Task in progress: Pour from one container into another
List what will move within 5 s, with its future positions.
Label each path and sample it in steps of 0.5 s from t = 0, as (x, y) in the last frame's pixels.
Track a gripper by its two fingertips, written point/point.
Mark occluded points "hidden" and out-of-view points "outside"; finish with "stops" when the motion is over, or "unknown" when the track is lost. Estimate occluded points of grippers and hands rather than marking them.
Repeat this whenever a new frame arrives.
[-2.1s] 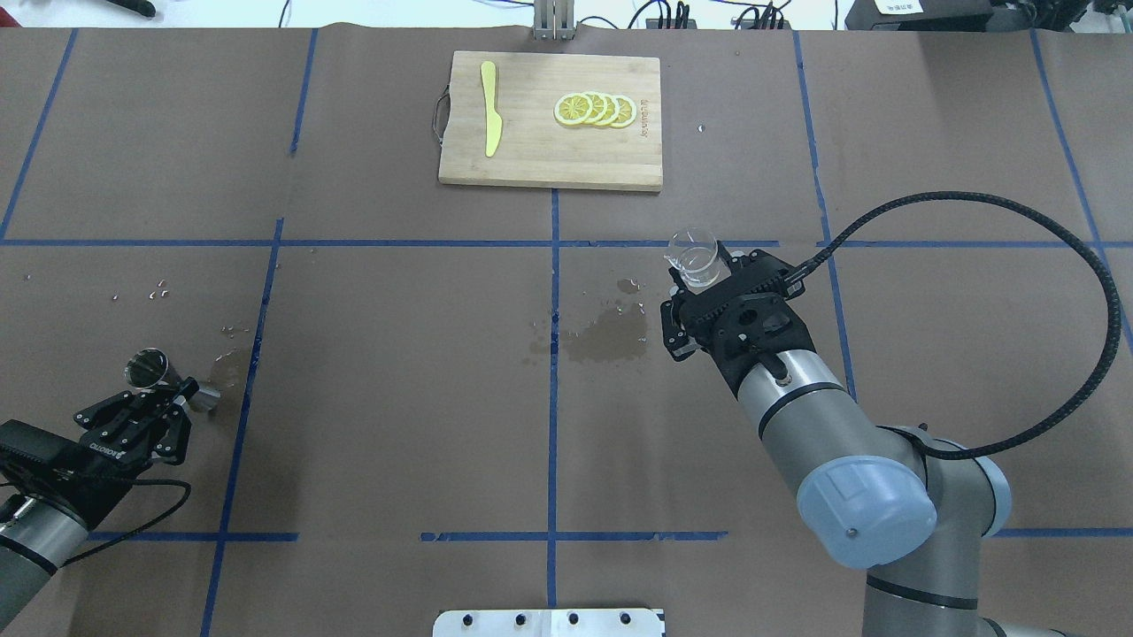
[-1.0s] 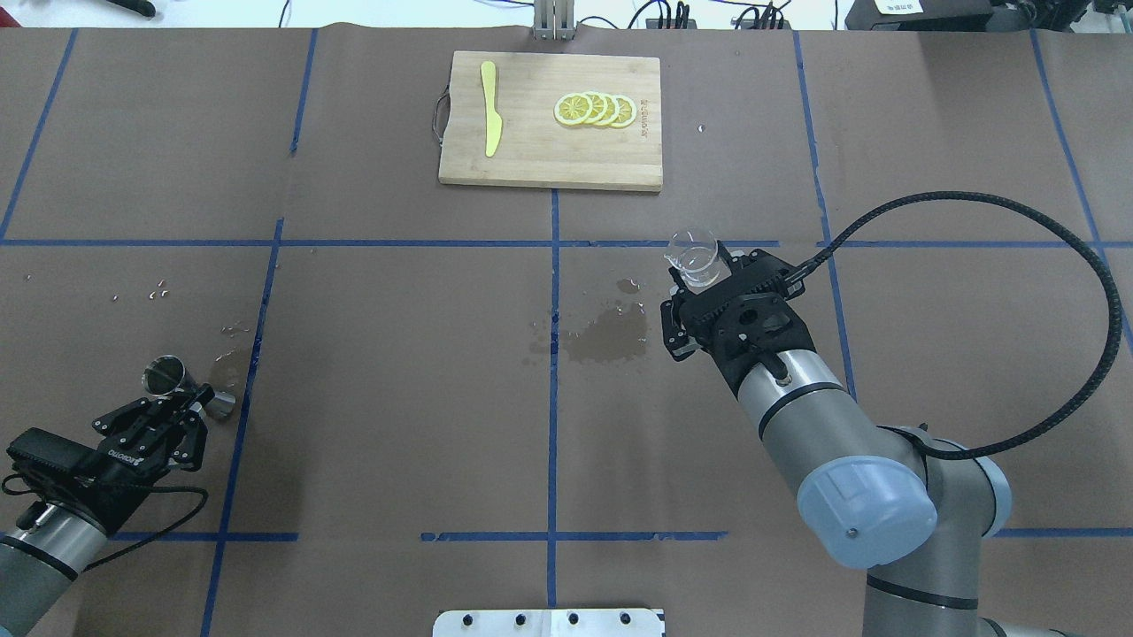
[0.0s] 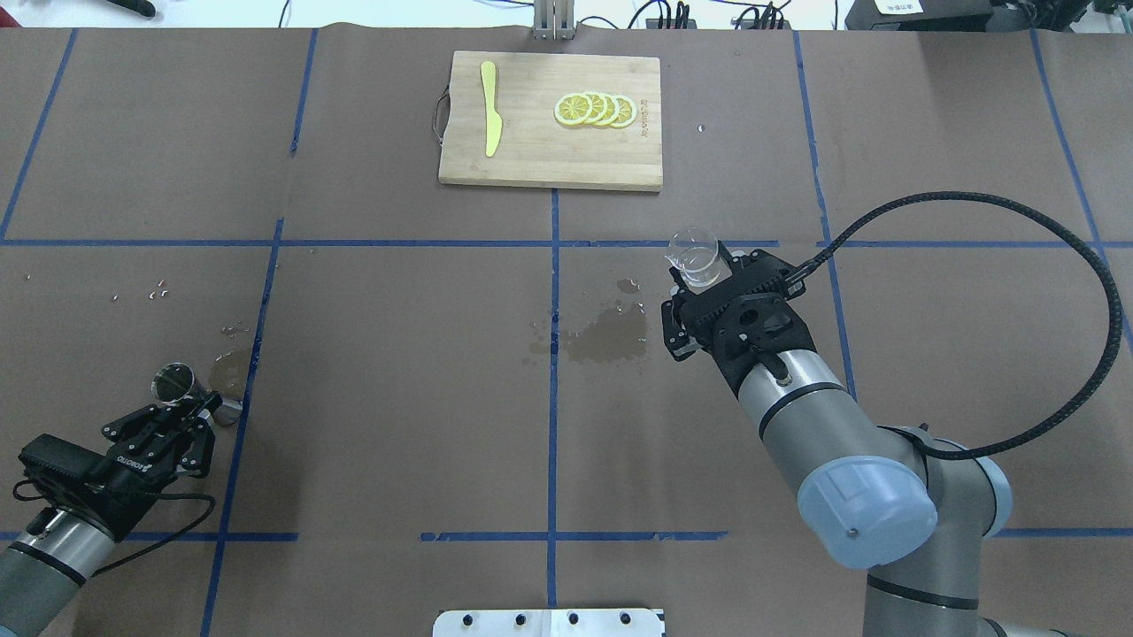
robot's left gripper: (204, 388)/(218, 394) (203, 388)/(217, 393) (203, 387)/(218, 393) (195, 385)/(222, 395) (167, 381)/(228, 404) (159, 374)/(222, 395) (144, 363)/(207, 384) (128, 351)/(190, 378) (126, 308)/(186, 345) (97, 253)/(150, 303) (23, 220)/(72, 276)

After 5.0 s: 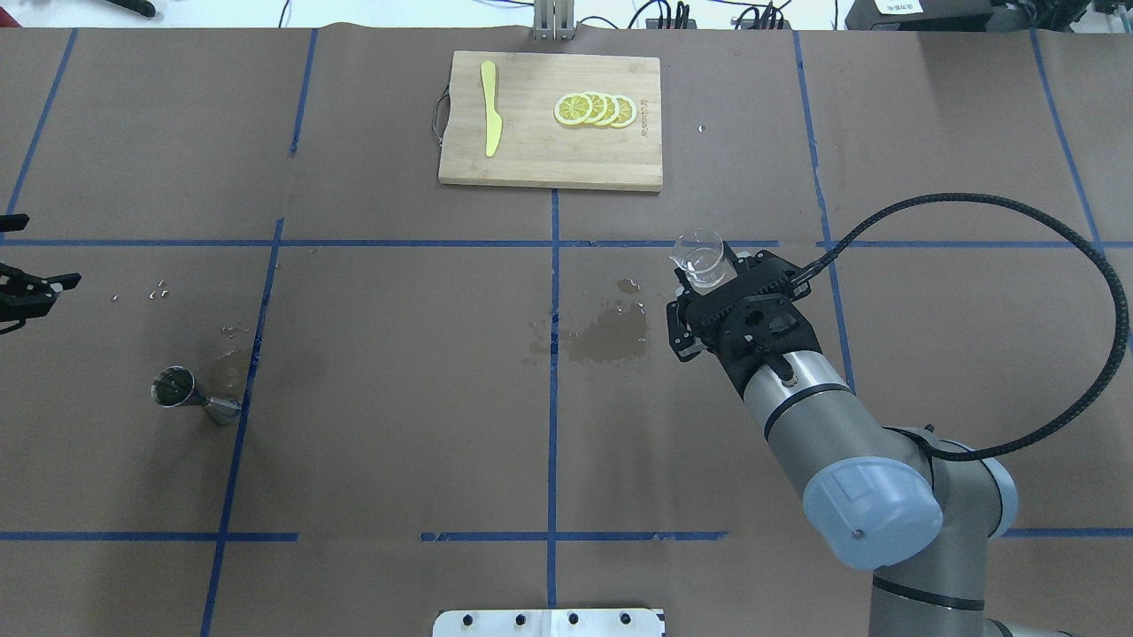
clear glass cup: (701, 260) (701, 261) (701, 261) (703, 258) (762, 271) (816, 285) (842, 300) (837, 330) (832, 359) (834, 373) (836, 379)
robot's left gripper: (23, 220)/(71, 276) outside outside outside stops
robot's right gripper: (681, 270)/(720, 248) (681, 271)/(719, 249) (680, 270)/(719, 248) (681, 268)/(720, 246) (735, 278)/(775, 258) (789, 292)/(828, 280) (815, 301)/(853, 294) (813, 330)/(850, 325) (806, 358)/(842, 352) (811, 376)/(845, 369) (806, 381)/(840, 374)

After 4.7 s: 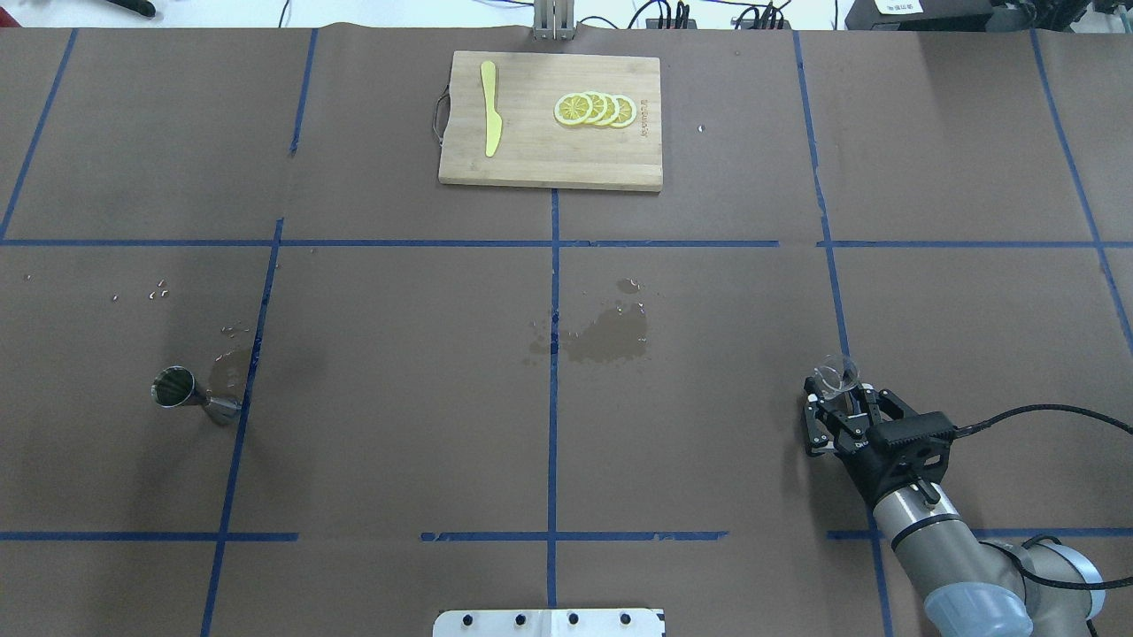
robot's right gripper: (809, 379)/(843, 373) (804, 382)/(839, 374) (792, 389)/(855, 376) (790, 385)/(854, 370) (807, 362)/(874, 346) (817, 318)/(885, 302) (850, 277)/(916, 261) (927, 256)/(993, 242) (1088, 240)/outside outside outside

